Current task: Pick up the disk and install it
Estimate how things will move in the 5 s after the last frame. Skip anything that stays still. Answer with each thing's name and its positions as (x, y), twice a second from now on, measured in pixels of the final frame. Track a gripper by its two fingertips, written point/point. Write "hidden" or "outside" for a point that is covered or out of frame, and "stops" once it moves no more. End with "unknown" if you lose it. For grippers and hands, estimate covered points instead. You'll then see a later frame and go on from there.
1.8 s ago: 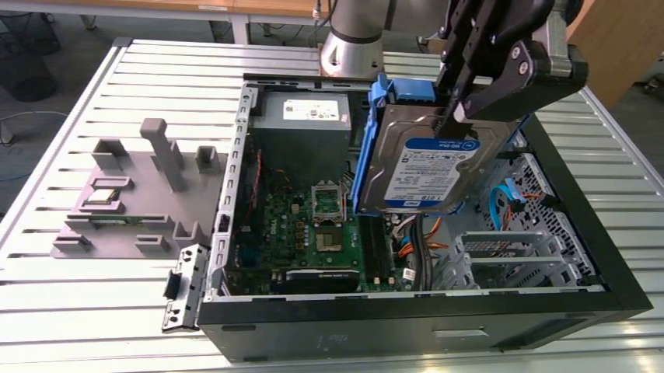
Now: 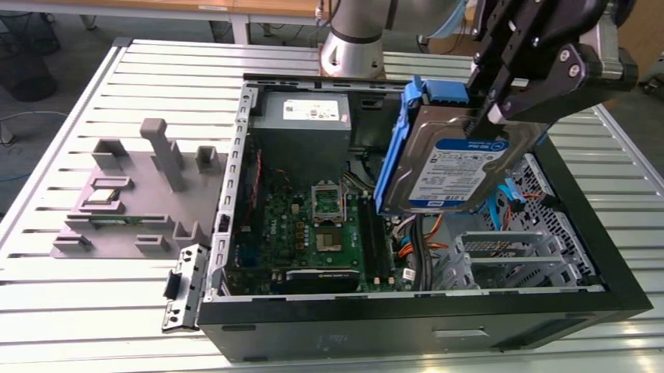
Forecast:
hard disk in blue caddy: (459, 154) (465, 156) (472, 158) (479, 160) (487, 162) (500, 162) (511, 163) (517, 164) stops
gripper: (468, 108)/(476, 132) (478, 109)/(486, 133) (483, 113)/(492, 137) (488, 116)/(497, 141) (499, 118)/(509, 143) (514, 118)/(525, 143) (528, 119)/(539, 144) (530, 119)/(542, 144) (530, 119)/(542, 144) (531, 120)/(543, 145) (534, 124)/(546, 150)

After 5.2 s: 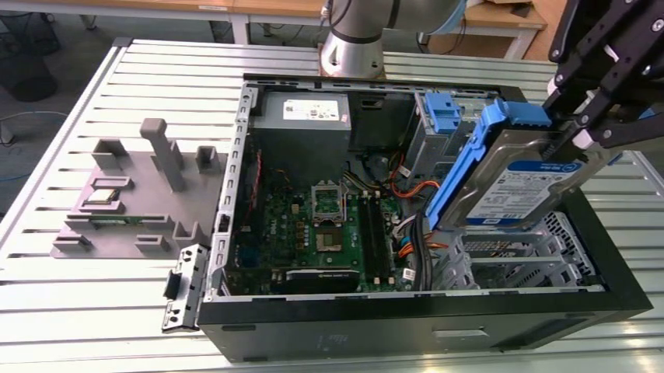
hard disk in blue caddy: (524, 172) (536, 176) (545, 180) (550, 184) (554, 189) (559, 193) (564, 198) (563, 200) (561, 202) stops
gripper: (538, 127)/(550, 153) (549, 131)/(562, 157) (562, 135)/(575, 161) (574, 139)/(588, 165) (586, 145)/(600, 171) (589, 151)/(604, 177) (587, 157)/(601, 182) (584, 160)/(597, 186) (582, 162)/(595, 188) stops

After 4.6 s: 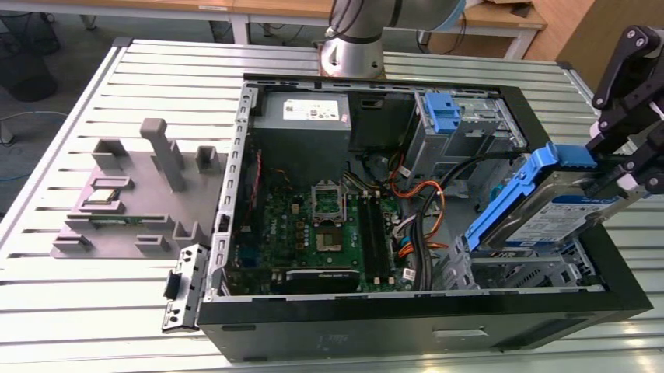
hard disk in blue caddy: (559, 203) (558, 204) (557, 205) (556, 205) (556, 206) (555, 206) (555, 206) (553, 207) (550, 209) (547, 212) (544, 216)
gripper: (581, 163)/(595, 188) (580, 165)/(593, 190) (580, 165)/(593, 191) (578, 166)/(592, 192) (578, 167)/(591, 192) (577, 168)/(590, 193) (577, 168)/(590, 193) (577, 168)/(590, 193) (573, 172)/(586, 197) (570, 175)/(583, 200) (566, 180)/(578, 204)

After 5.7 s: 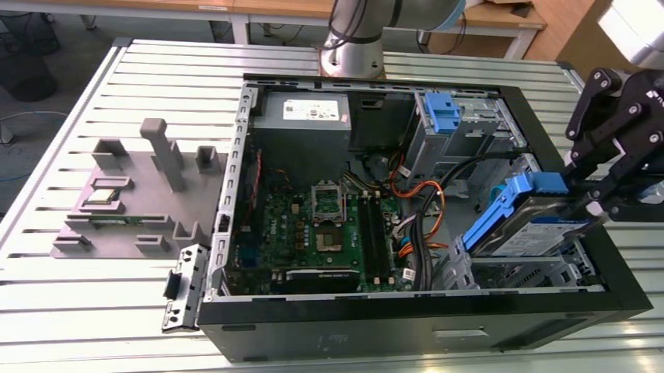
hard disk in blue caddy: (536, 221) (531, 224) (526, 228) (521, 231) (519, 233) (507, 245) (492, 259) stops
gripper: (559, 187)/(570, 212) (553, 193)/(564, 217) (548, 199)/(558, 223) (543, 204)/(552, 228) (540, 207)/(549, 231) (540, 207)/(549, 231) (539, 204)/(551, 234) (537, 204)/(549, 234) (531, 202)/(542, 231) stops

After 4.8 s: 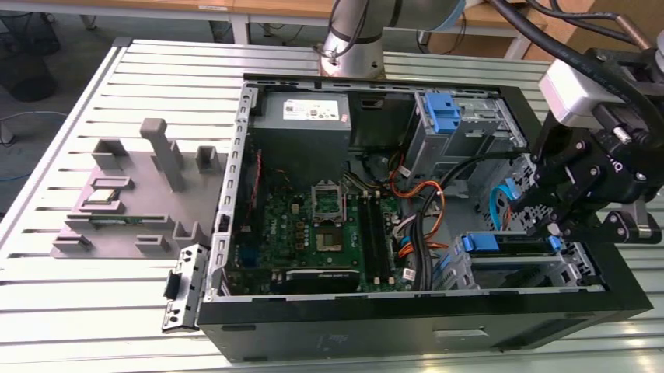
gripper: (527, 203)/(538, 232) (526, 201)/(537, 229) (526, 201)/(537, 229) (526, 201)/(537, 229) (525, 199)/(536, 227) (522, 192)/(532, 219) (526, 191)/(537, 217) (525, 190)/(535, 216) (520, 191)/(530, 216) (517, 194)/(527, 220) (516, 196)/(525, 221)

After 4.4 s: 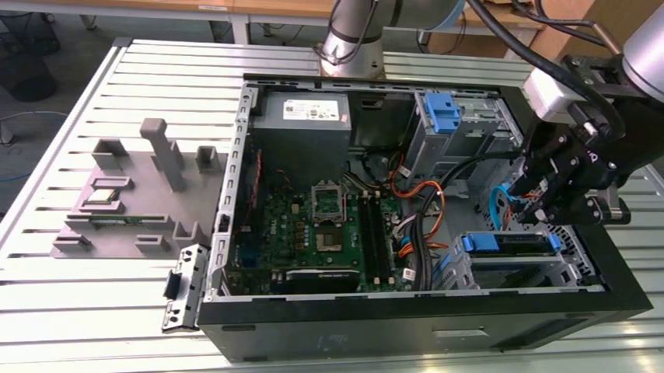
gripper: (518, 193)/(527, 219) (516, 196)/(525, 221) (516, 196)/(525, 221) (518, 204)/(522, 213) (519, 206)/(521, 211) (520, 209)/(522, 214) (522, 214)/(524, 219) (523, 216)/(525, 220) (524, 218)/(526, 223) (523, 221)/(525, 226) (524, 225)/(526, 230)

